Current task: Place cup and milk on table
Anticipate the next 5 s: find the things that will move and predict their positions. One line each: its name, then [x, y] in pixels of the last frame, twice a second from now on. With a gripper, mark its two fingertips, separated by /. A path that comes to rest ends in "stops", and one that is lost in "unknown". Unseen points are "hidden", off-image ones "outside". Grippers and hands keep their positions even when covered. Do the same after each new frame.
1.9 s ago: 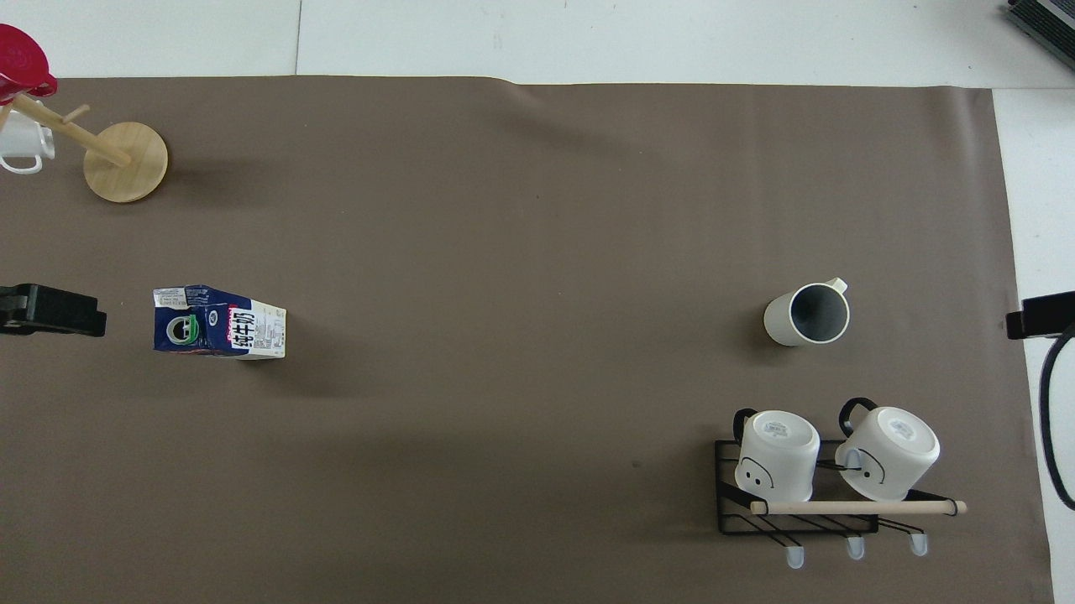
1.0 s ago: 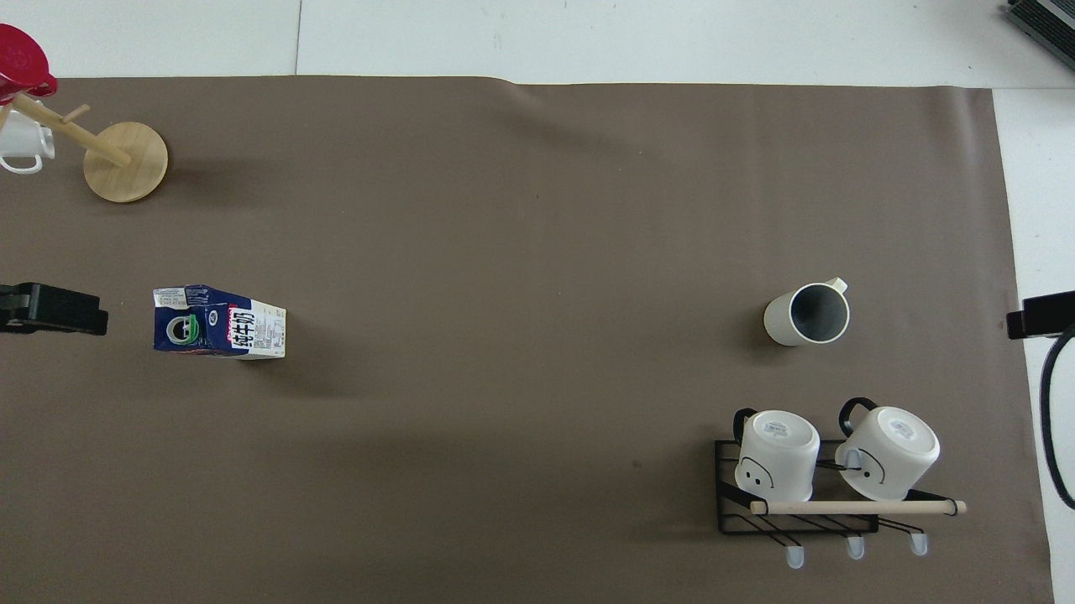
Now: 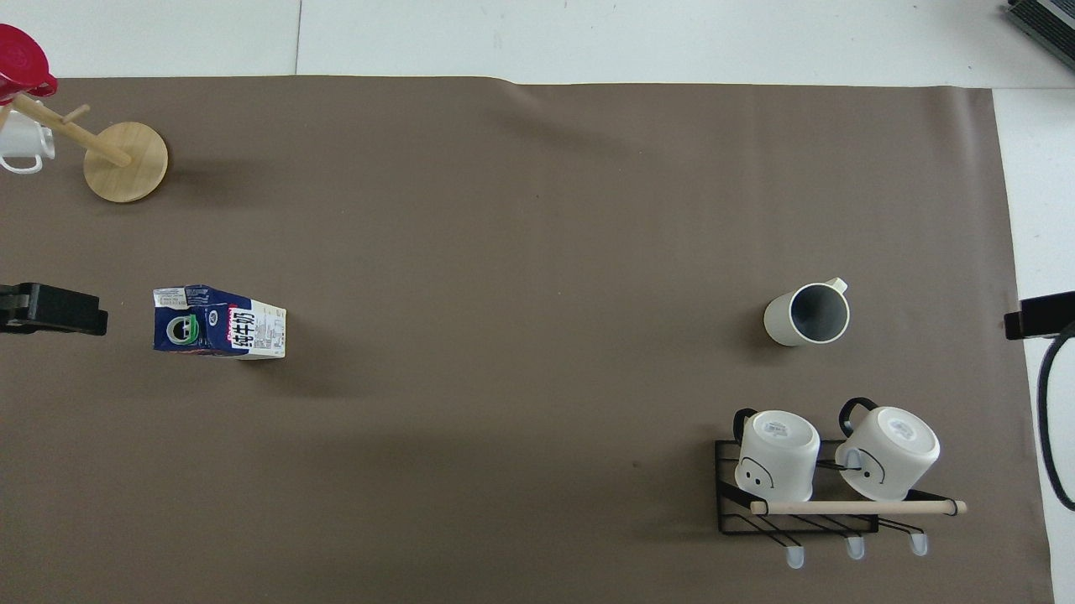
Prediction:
white cup with grey interior: [808, 314] [808, 314] [808, 314] [808, 314] [808, 314] [808, 314] [808, 314] [808, 314] [808, 314] [812, 306] [783, 302]
robot's right gripper: outside/[1013, 324] outside/[1012, 325] outside/[1009, 328] [1018, 308]/[924, 312] [915, 298]/[836, 306] [841, 288]/[774, 297] [818, 303]/[756, 312] [805, 305]/[755, 312] [780, 309]/[777, 309] [784, 297]/[781, 297] [769, 284]/[766, 283]

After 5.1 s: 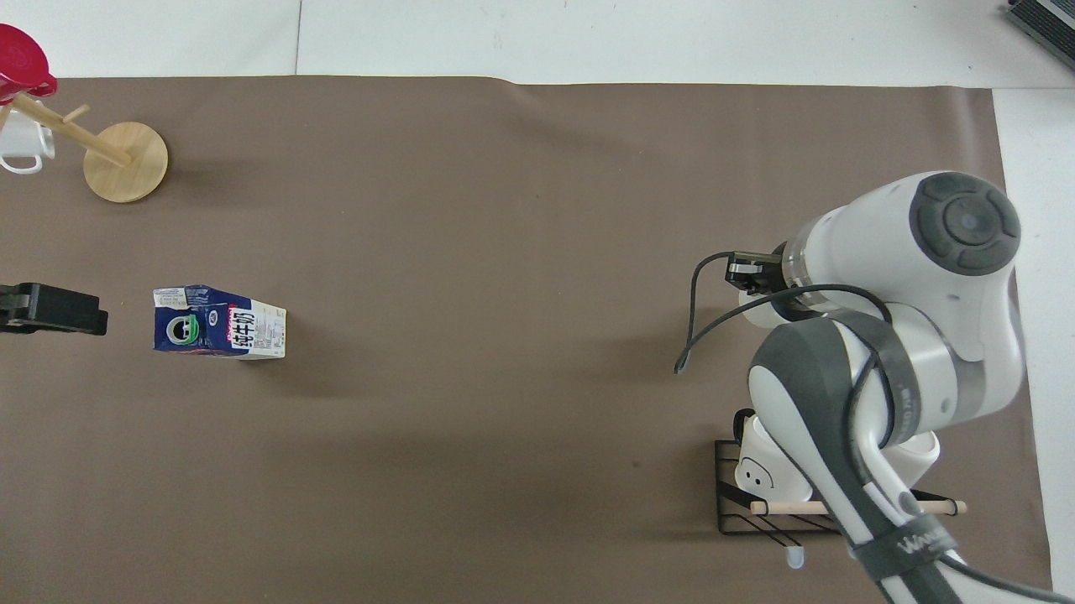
white cup with grey interior: [779, 302] [697, 312] hidden hidden hidden hidden [581, 336] stops
robot's left gripper: [93, 321]/outside [93, 321]/outside [94, 319]/outside [105, 318]/[6, 321] [151, 307]/[62, 309] [203, 307]/[120, 308] [219, 304]/[138, 304] [227, 304]/[148, 303] [221, 304]/[142, 299] [229, 302]/[153, 298] [220, 303]/[144, 297]
robot's right gripper: [758, 285]/[755, 285] [677, 296]/[674, 295] [581, 311]/[578, 310] [550, 331]/[547, 330] [557, 330]/[554, 329] [573, 334]/[541, 326] [634, 314]/[565, 300] [755, 292]/[676, 284] [902, 304]/[813, 301] [1022, 338]/[931, 332] [1061, 325]/[965, 315]

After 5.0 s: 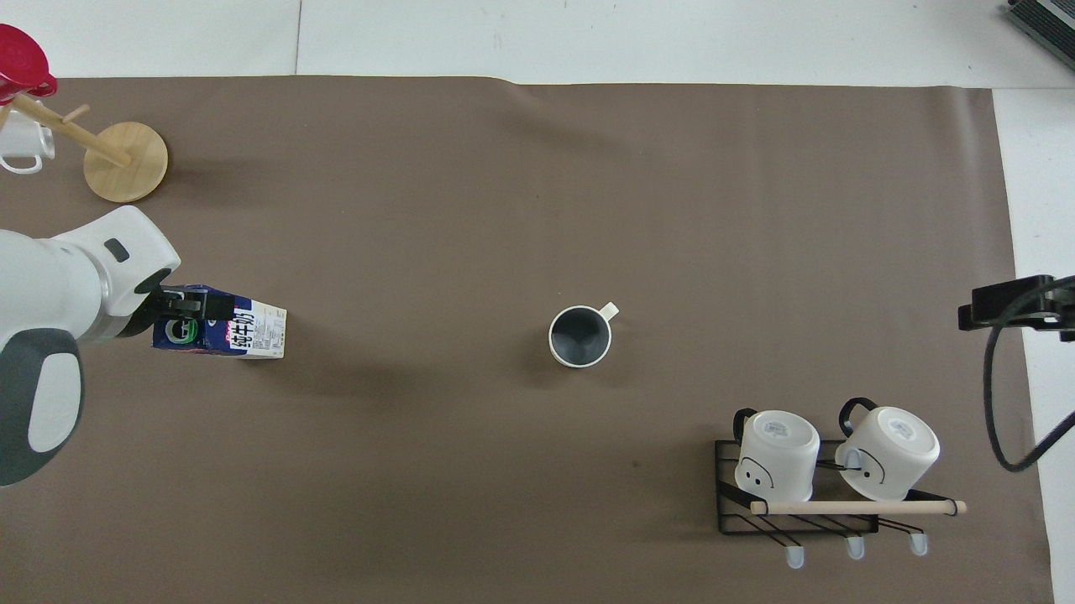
blue and white milk carton: [220, 324] [220, 324] [219, 323] [217, 322] [218, 321] [245, 309] [369, 320] [421, 327] [451, 329] [462, 327] [472, 322]
robot's left gripper: [221, 303]/[145, 297] [219, 304]/[143, 297] [217, 303]/[151, 298] [213, 303]/[159, 298] [211, 302]/[162, 298] [232, 288]/[183, 290] [361, 295]/[311, 305] [439, 304]/[391, 317] [453, 297]/[406, 308] [476, 304]/[428, 313] [481, 303]/[427, 312]
robot's right gripper: [1060, 327]/[965, 317] [1058, 298]/[962, 288] [1058, 294]/[960, 285] [1069, 296]/[969, 288] outside/[978, 291] stops

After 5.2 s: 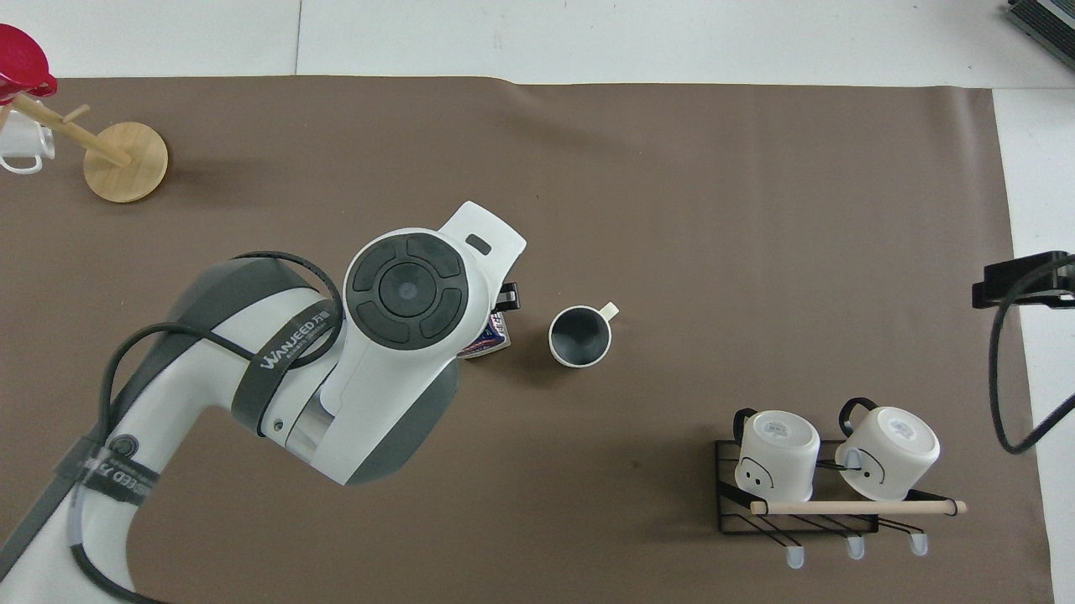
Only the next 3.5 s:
robot's left gripper: [484, 301]/[426, 311] [498, 295]/[425, 308] [484, 284]/[404, 304] [351, 279]/[259, 293] [242, 279]/[144, 282] [151, 277]/[50, 276] [109, 276]/[7, 276] [107, 284]/[5, 280]

